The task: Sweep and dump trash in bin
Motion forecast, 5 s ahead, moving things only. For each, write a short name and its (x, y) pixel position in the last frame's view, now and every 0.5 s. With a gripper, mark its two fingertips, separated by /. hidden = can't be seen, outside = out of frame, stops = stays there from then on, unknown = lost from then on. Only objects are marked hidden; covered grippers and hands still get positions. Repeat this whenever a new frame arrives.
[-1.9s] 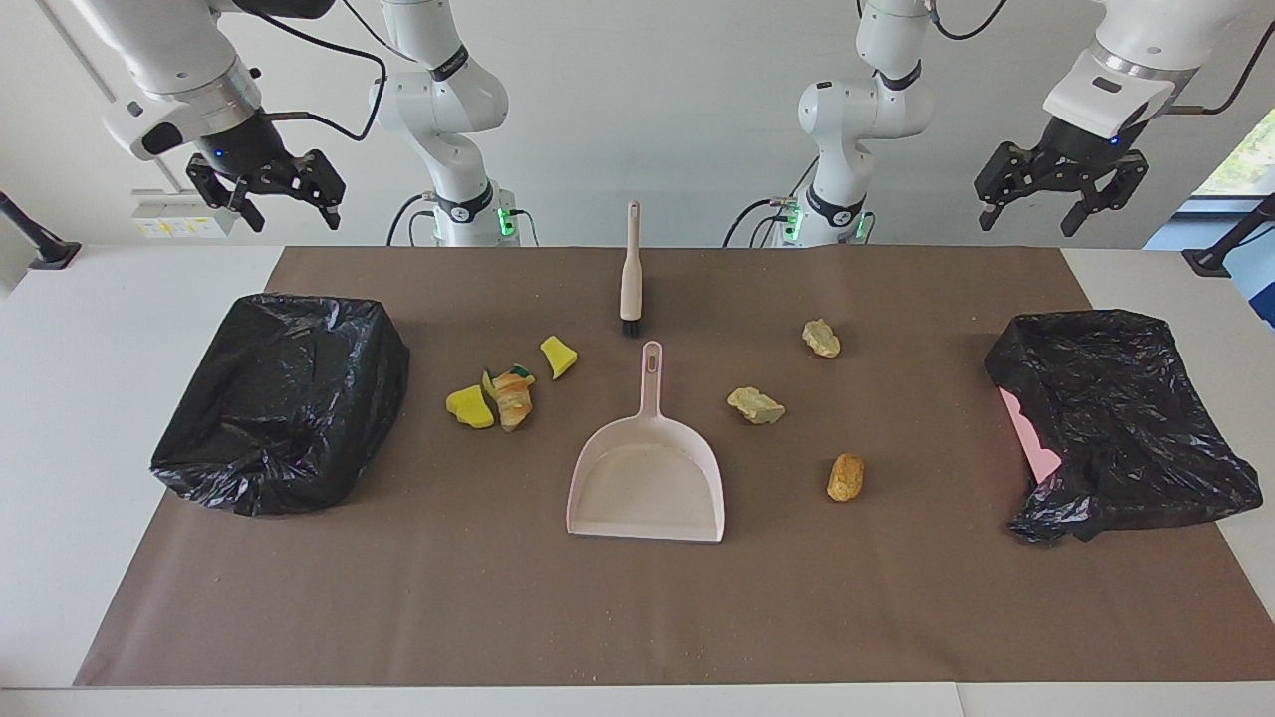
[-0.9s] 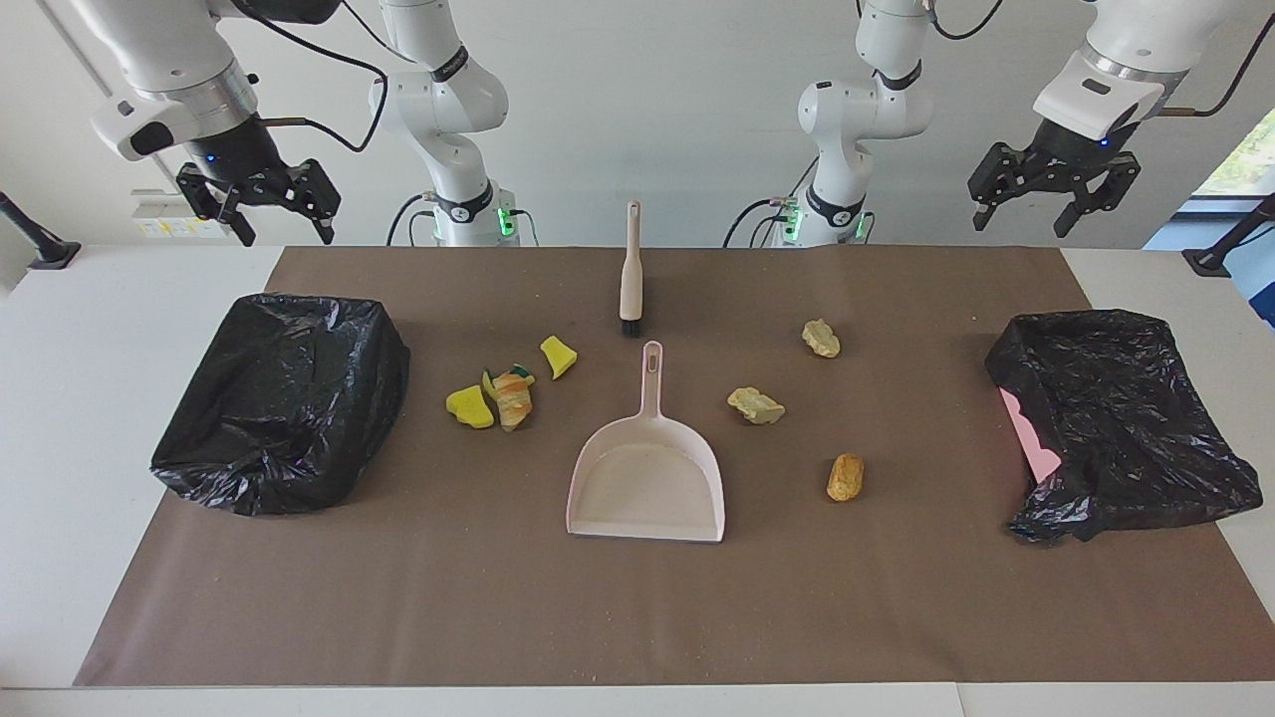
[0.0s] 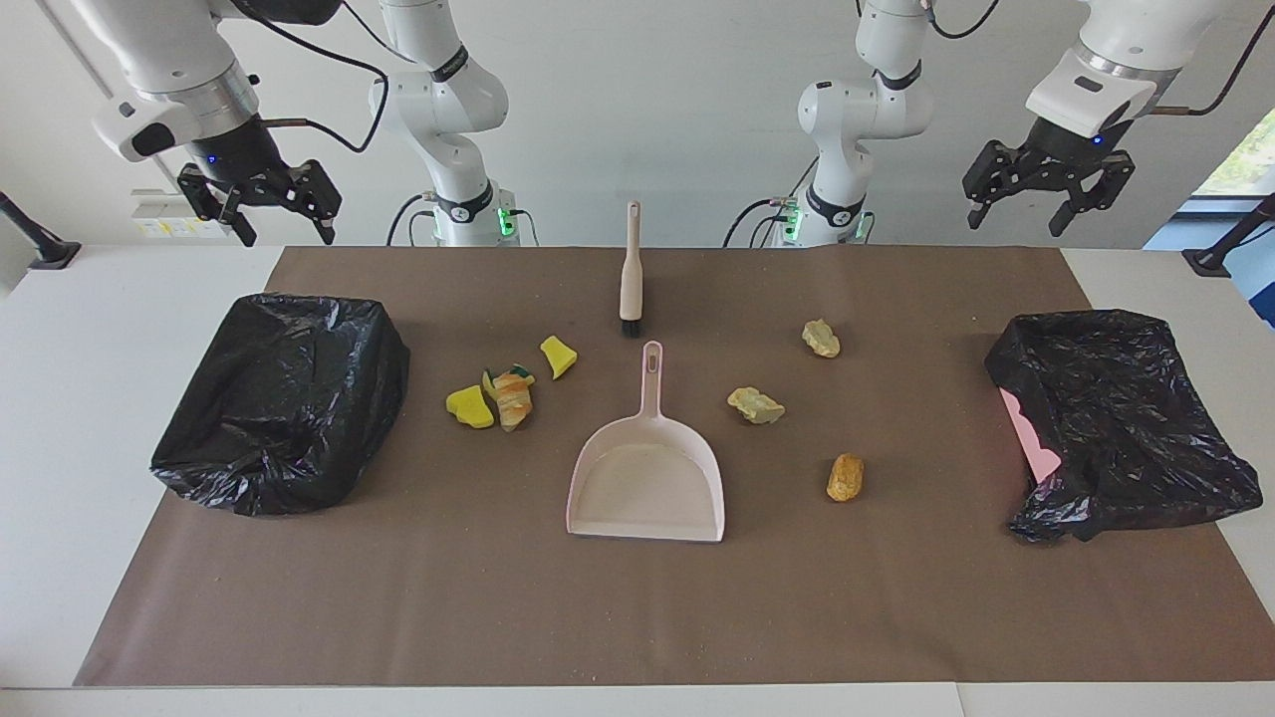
beige hand brush: (632, 273) (632, 273) (632, 273) (632, 273) (632, 273) (632, 273) (632, 273) (632, 273) (647, 278) (704, 278) (776, 277)
robot's left gripper: (976, 224)/(1052, 230) (945, 220)/(1020, 228) (852, 195)/(919, 206) (753, 208)/(811, 216) (680, 216)/(732, 223) (626, 230)/(672, 235) (617, 233)/(661, 239) (624, 243)/(655, 247) (648, 246)/(660, 246) (711, 229)/(724, 226) (773, 241)/(785, 233)
robot's right gripper: (255, 242)/(328, 240) (256, 243)/(329, 241) (257, 243)/(330, 242) (258, 243)/(330, 242) (258, 244)/(331, 242) (259, 244)/(331, 242) (259, 244)/(331, 242) (259, 244)/(331, 242) (259, 244)/(331, 242) (295, 246)/(368, 241) (445, 294)/(513, 294)

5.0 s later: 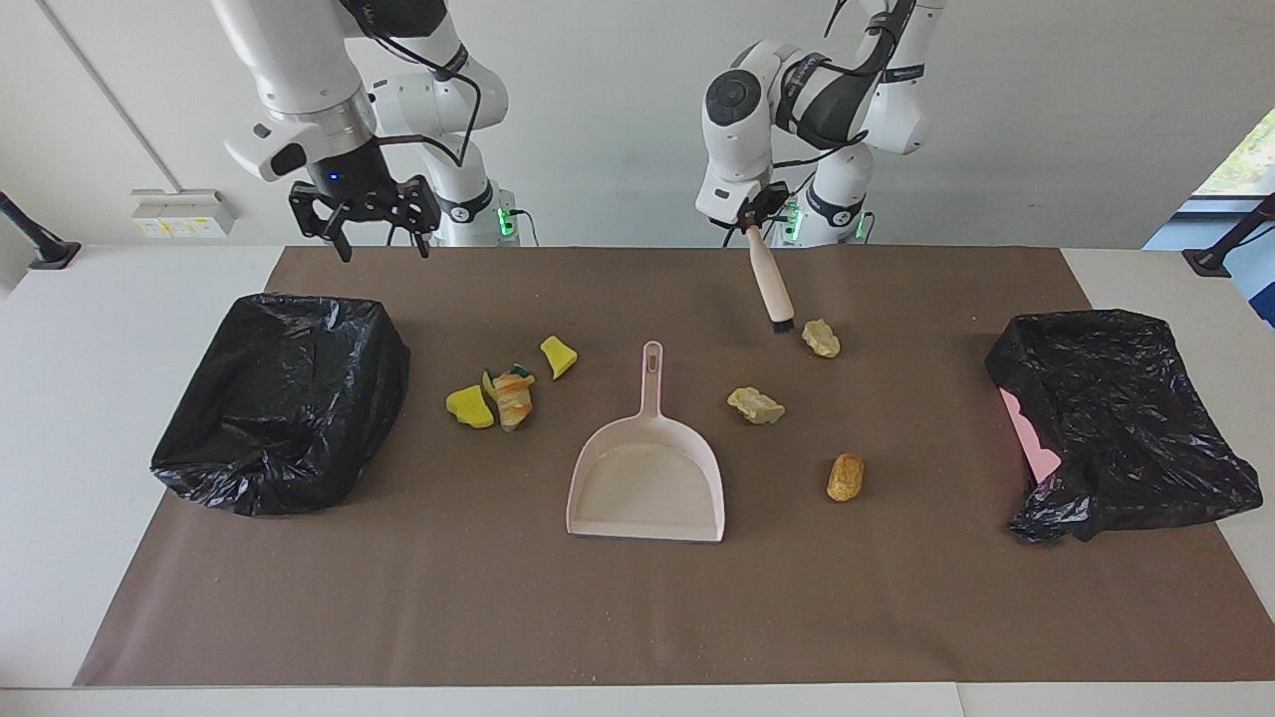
beige hand brush: (767, 277) (824, 277) (817, 297) (802, 331) (804, 351) (824, 356) (855, 364) (872, 372) (891, 423) (856, 417) (797, 389)
pink dustpan: (645, 468) (645, 468) (645, 468) (645, 468) (644, 468) (642, 468) (663, 462) (660, 448) (665, 394) (672, 380) (671, 378)
small pale bread chunk: (821, 339) (821, 339) (822, 342) (813, 367) (799, 395) (792, 403) (791, 404) (791, 404) (791, 404) (790, 404) (763, 387)
large pale bread chunk: (755, 404) (755, 404) (755, 404) (755, 404) (754, 405) (753, 406) (753, 406) (753, 406) (753, 406) (753, 406) (729, 395)
golden bread roll: (845, 476) (845, 476) (845, 476) (845, 476) (845, 476) (845, 476) (845, 476) (845, 476) (845, 476) (818, 461) (747, 427)
robot's left gripper: (771, 240)/(783, 232) (783, 257)/(791, 248) (774, 280)/(781, 271) (759, 316)/(766, 306) (752, 328)/(763, 321) (798, 318)/(811, 314) (836, 321)/(851, 319) (885, 363)/(901, 364) (891, 386)/(906, 389) (865, 379)/(880, 383) (802, 344)/(815, 349)
robot's right gripper: (437, 291)/(505, 290) (583, 347)/(643, 351) (621, 358)/(675, 361) (621, 364)/(675, 368) (630, 372)/(669, 375) (641, 375)/(659, 376) (617, 367)/(635, 363) (568, 346)/(581, 334) (562, 349)/(571, 335) (583, 341)/(590, 328) (582, 347)/(589, 334)

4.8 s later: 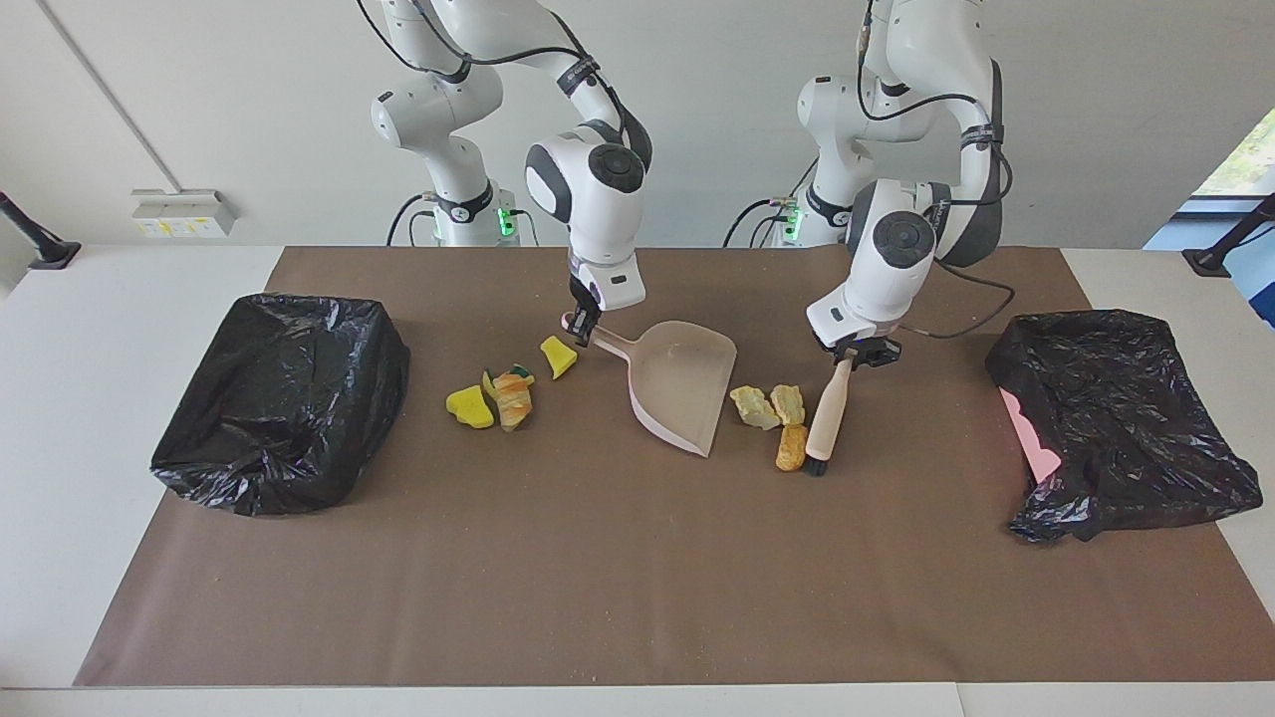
beige hand brush: (831, 404) (761, 372) (725, 350) (773, 339) (792, 340) (776, 320) (716, 279) (698, 263) (689, 260) stops
pink dustpan: (671, 378) (671, 378) (671, 378) (668, 385) (644, 396) (563, 385) (359, 343) (278, 327) (244, 345) (226, 349) (225, 344)
small pale bread chunk: (789, 404) (736, 370) (706, 351) (710, 360) (692, 372) (625, 361) (431, 314) (352, 301) (307, 316) (304, 325) (326, 327)
large pale bread chunk: (753, 406) (705, 383) (677, 368) (674, 375) (650, 386) (575, 375) (376, 331) (292, 319) (269, 334) (271, 333) (293, 331)
golden bread roll: (791, 446) (701, 407) (645, 382) (640, 387) (614, 396) (535, 385) (329, 343) (245, 329) (225, 345) (254, 352) (319, 353)
robot's left gripper: (841, 364)/(855, 369) (765, 325)/(778, 330) (739, 306)/(752, 311) (772, 290)/(786, 292) (781, 294)/(794, 293) (741, 267)/(755, 265) (698, 246)/(710, 244) (680, 230)/(692, 229) (677, 231)/(695, 230) (670, 246)/(716, 244) (729, 270)/(784, 274)
robot's right gripper: (582, 344)/(589, 331) (581, 348)/(588, 335) (580, 348)/(587, 335) (577, 350)/(585, 337) (541, 356)/(550, 343) (407, 323)/(421, 309) (234, 294)/(250, 279) (127, 280)/(145, 266) (92, 306)/(105, 290) (83, 327)/(89, 311) (85, 335)/(85, 318)

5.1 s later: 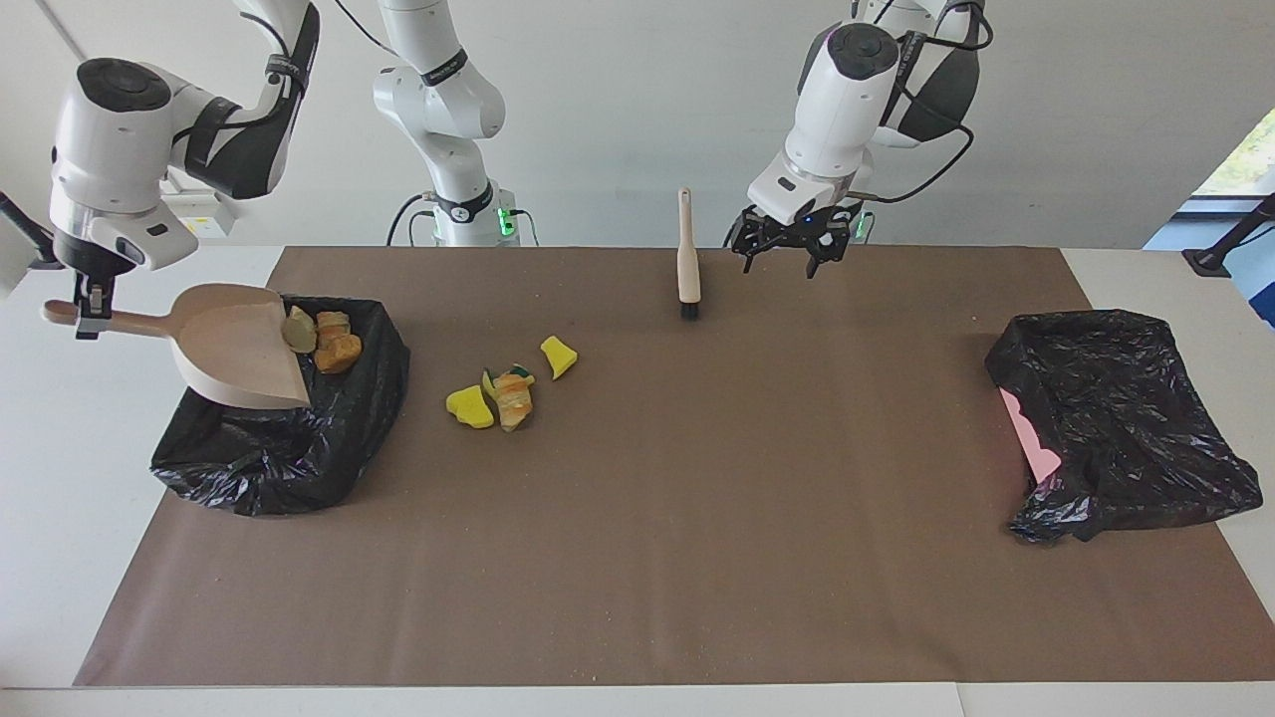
pink dustpan: (225, 343) (202, 326) (220, 316) (296, 360) (404, 408) (530, 447) (614, 452) (673, 476) (703, 485) stops
robot's left gripper: (747, 270)/(805, 275) (837, 262)/(905, 267) (942, 215)/(1019, 222) (977, 210)/(1056, 219) (984, 211)/(1063, 219) (985, 206)/(1063, 214) stops
robot's right gripper: (86, 336)/(85, 319) (34, 299)/(37, 281) (64, 277)/(73, 261) (153, 300)/(172, 286) (326, 330)/(347, 319) (475, 350)/(495, 344) (584, 351)/(604, 349) (663, 373)/(683, 374) (688, 385)/(707, 384) stops

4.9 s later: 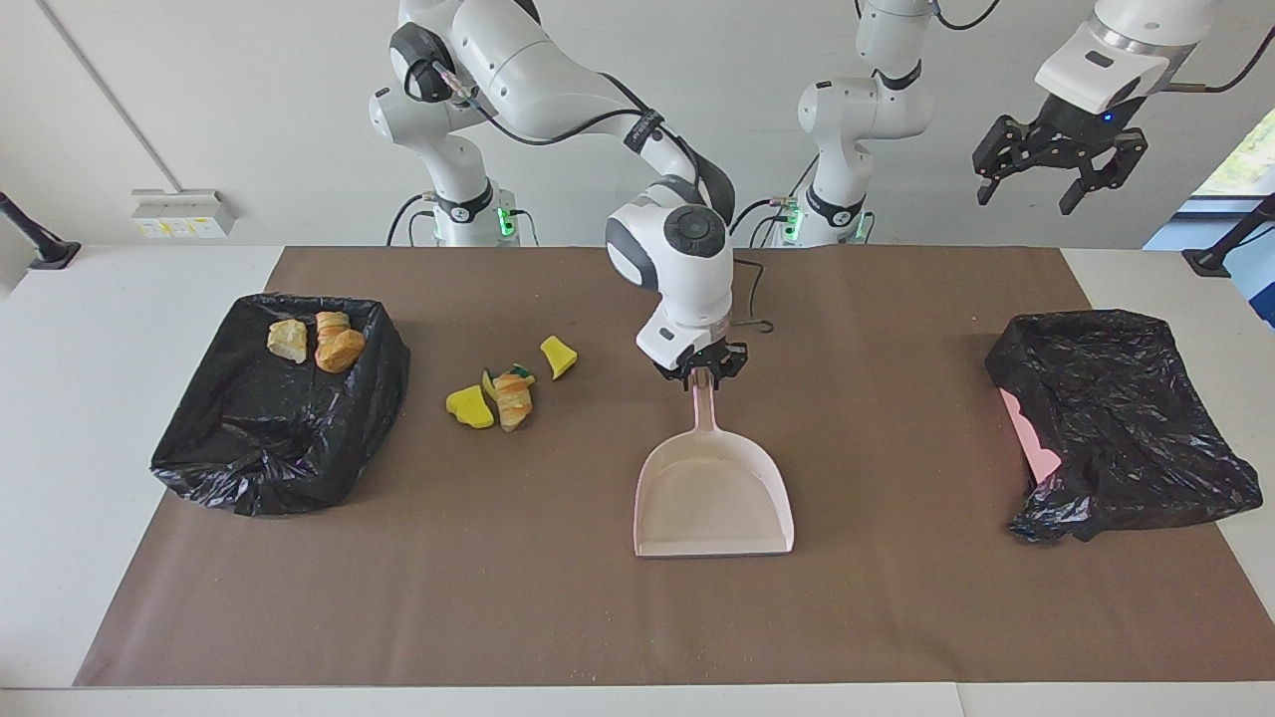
beige hand brush: hidden hidden (687, 259) (687, 259) (687, 259) (687, 259) (685, 259) (685, 258) (675, 249) (622, 232) (522, 243)
pink dustpan: (711, 484) (711, 484) (711, 484) (711, 484) (711, 484) (711, 483) (710, 483) (718, 481) (724, 441) (708, 408) (695, 380)
robot's left gripper: (987, 200)/(1064, 208) (977, 198)/(1054, 207) (887, 263)/(958, 272) (761, 339)/(824, 347) (693, 394)/(750, 398) (683, 404)/(737, 406) (699, 408)/(722, 409) (716, 405)/(734, 407) (766, 363)/(782, 372) (777, 357)/(787, 371) (760, 337)/(768, 351)
robot's right gripper: (689, 388)/(713, 387) (669, 357)/(727, 354) (664, 262)/(718, 257) (656, 202)/(704, 197) (662, 211)/(707, 208) (662, 220)/(705, 217) (674, 223)/(689, 223) (676, 224)/(688, 224) (670, 213)/(682, 213) (615, 184)/(628, 184) (516, 187)/(531, 187)

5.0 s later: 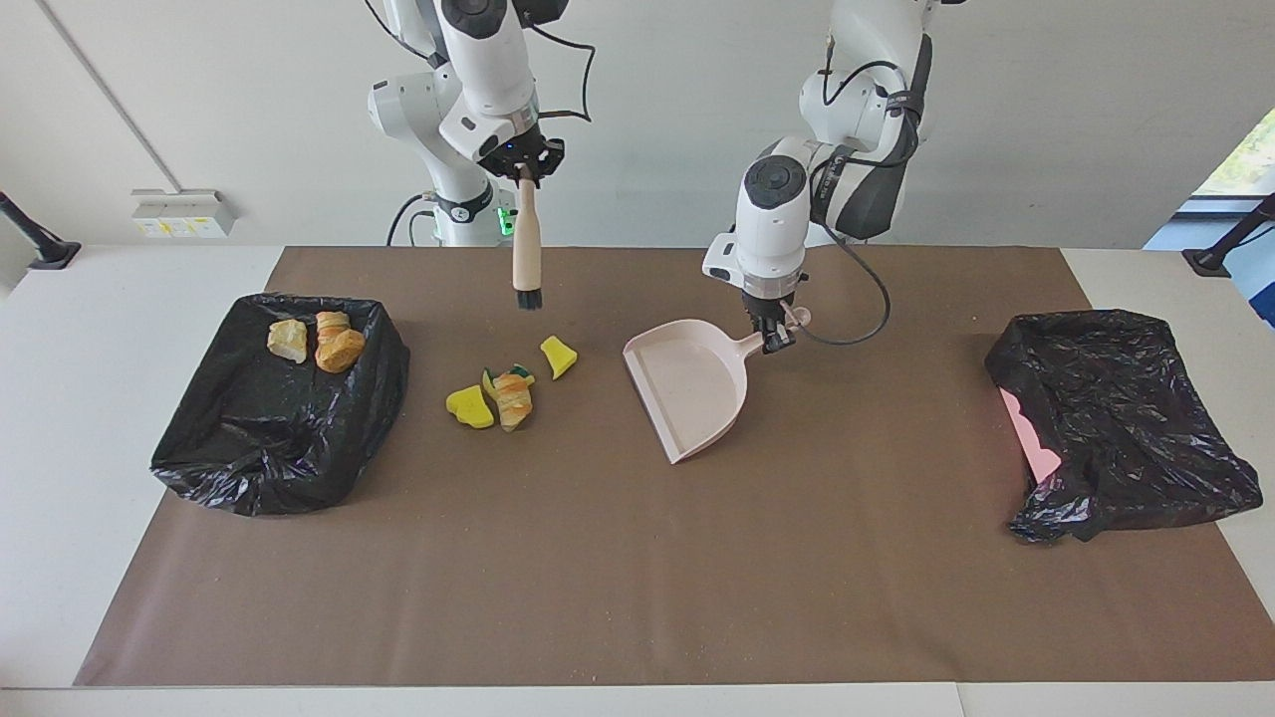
beige hand brush: (526, 239) (441, 319) (425, 362) (440, 373) (483, 364) (546, 348) (585, 336) (618, 321) (578, 298) (554, 301) (569, 305)
pink dustpan: (695, 380) (682, 362) (674, 354) (673, 353) (673, 353) (675, 353) (677, 353) (679, 353) (687, 359) (700, 365) (733, 374)
large yellow sponge piece: (470, 406) (470, 406) (470, 406) (473, 406) (507, 397) (570, 379) (610, 366) (645, 368) (651, 375) (661, 383) (692, 391)
small yellow sponge piece: (558, 356) (558, 356) (558, 356) (558, 356) (560, 355) (595, 333) (610, 320) (641, 319) (652, 324) (663, 329) (694, 334)
green and yellow sponge piece: (512, 380) (512, 380) (512, 380) (512, 380) (537, 373) (591, 355) (625, 341) (656, 337) (670, 343) (681, 349) (712, 356)
croissant piece: (512, 400) (512, 400) (512, 400) (512, 400) (535, 395) (598, 377) (635, 368) (666, 378) (675, 387) (685, 395) (719, 405)
robot's left gripper: (761, 339)/(769, 352) (749, 326)/(755, 338) (740, 320)/(746, 332) (741, 320)/(747, 333) (741, 320)/(747, 333) (742, 321)/(748, 333) (743, 322)/(750, 334) (745, 322)/(751, 334) (755, 327)/(761, 339) (766, 333)/(773, 345) (805, 345)/(811, 359)
robot's right gripper: (522, 185)/(538, 184) (425, 252)/(441, 251) (420, 308)/(435, 308) (423, 319)/(438, 319) (465, 312)/(479, 311) (529, 296)/(543, 294) (576, 284)/(589, 281) (616, 269)/(629, 266) (583, 233)/(597, 234) (550, 244)/(565, 245) (563, 253)/(577, 254)

